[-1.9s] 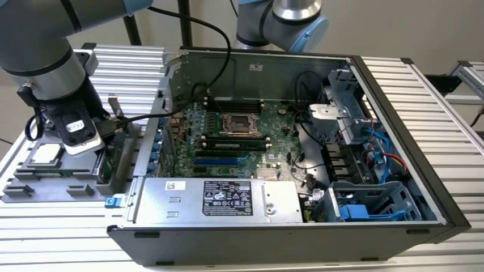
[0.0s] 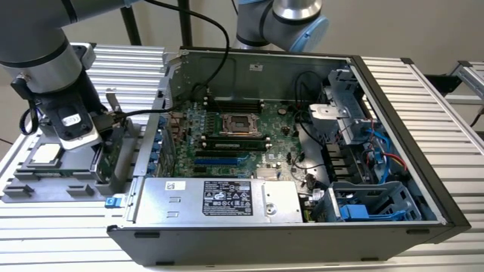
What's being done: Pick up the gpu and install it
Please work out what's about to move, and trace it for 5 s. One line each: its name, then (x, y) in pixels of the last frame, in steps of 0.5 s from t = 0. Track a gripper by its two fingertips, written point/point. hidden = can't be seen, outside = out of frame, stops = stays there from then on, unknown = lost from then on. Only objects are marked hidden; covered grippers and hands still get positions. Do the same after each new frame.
green graphics card: (110, 149) (109, 148) (109, 148) (107, 146) (106, 143) (105, 140) (104, 138) (103, 136) (102, 133) (101, 131) (100, 130)
gripper: (106, 150)/(106, 150) (106, 149)/(106, 149) (105, 148)/(105, 148) (104, 147)/(104, 147) (103, 145)/(103, 145) (102, 143)/(102, 143) (101, 141)/(101, 141) (100, 139)/(100, 139) (99, 137)/(99, 137) (97, 134)/(97, 134) (96, 132)/(96, 132)

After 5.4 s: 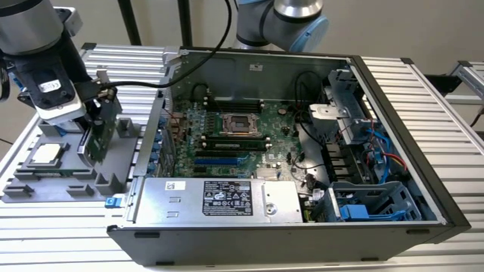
green graphics card: (99, 128) (99, 127) (98, 126) (98, 125) (97, 124) (96, 122) (95, 119) (94, 116) (92, 114) (91, 111) (90, 108)
gripper: (96, 131)/(96, 131) (96, 131)/(96, 131) (95, 131)/(95, 131) (95, 130)/(95, 130) (94, 128)/(94, 128) (93, 125)/(93, 125) (91, 123)/(91, 123) (90, 120)/(90, 120) (88, 118)/(88, 118) (87, 116)/(87, 116) (86, 113)/(86, 113)

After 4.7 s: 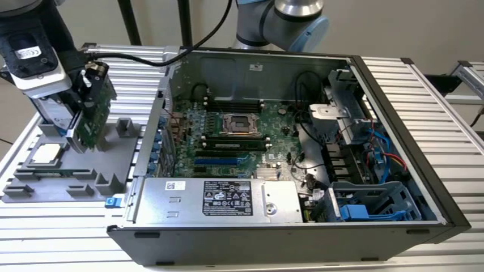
green graphics card: (91, 110) (90, 107) (88, 104) (87, 101) (85, 98) (84, 95) (82, 92) (81, 89) (80, 87) (79, 85) (77, 82)
gripper: (87, 115)/(87, 115) (85, 112)/(85, 112) (84, 110)/(84, 110) (82, 107)/(82, 107) (81, 105)/(81, 105) (80, 102)/(80, 102) (78, 99)/(78, 99) (76, 96)/(76, 96) (75, 94)/(75, 94) (73, 91)/(73, 91) (72, 88)/(72, 88)

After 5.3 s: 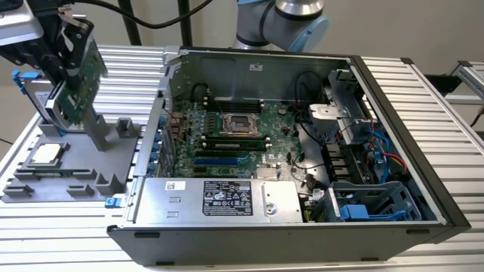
green graphics card: (76, 80) (75, 77) (73, 75) (72, 72) (70, 70) (68, 67) stops
gripper: (71, 86)/(71, 86) (69, 83)/(69, 83) (68, 80)/(68, 80) (66, 77)/(66, 77) (64, 74)/(64, 74) (63, 71)/(63, 71) stops

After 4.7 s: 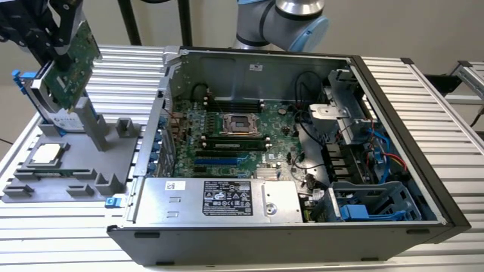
green graphics card: (67, 64) (70, 64) (73, 64) (78, 64) (82, 64) (85, 64) (89, 64) (92, 64) (96, 64) (100, 64) (104, 64)
gripper: (61, 68)/(61, 68) (65, 68)/(65, 68) (69, 68)/(69, 68) (73, 68)/(73, 68) (77, 68)/(77, 68) (81, 68)/(81, 68) (85, 68)/(85, 68) (89, 68)/(89, 68) (93, 69)/(93, 69) (97, 69)/(97, 69) (101, 69)/(101, 69)

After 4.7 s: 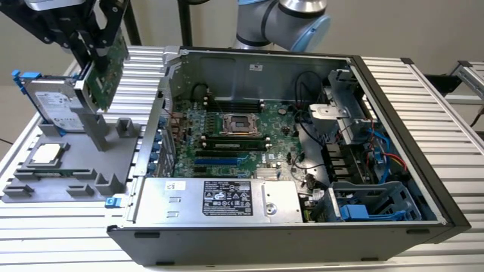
green graphics card: (101, 64) (105, 64) (109, 64) (113, 64) (119, 64) (123, 64) (127, 64) (131, 64) (135, 64) (139, 64) (143, 64)
gripper: (98, 69)/(98, 69) (102, 69)/(102, 69) (107, 69)/(107, 69) (111, 69)/(111, 69) (116, 69)/(116, 69) (121, 69)/(121, 69) (125, 69)/(125, 69) (129, 70)/(129, 70) (133, 70)/(133, 70) (137, 70)/(137, 70) (141, 70)/(141, 70)

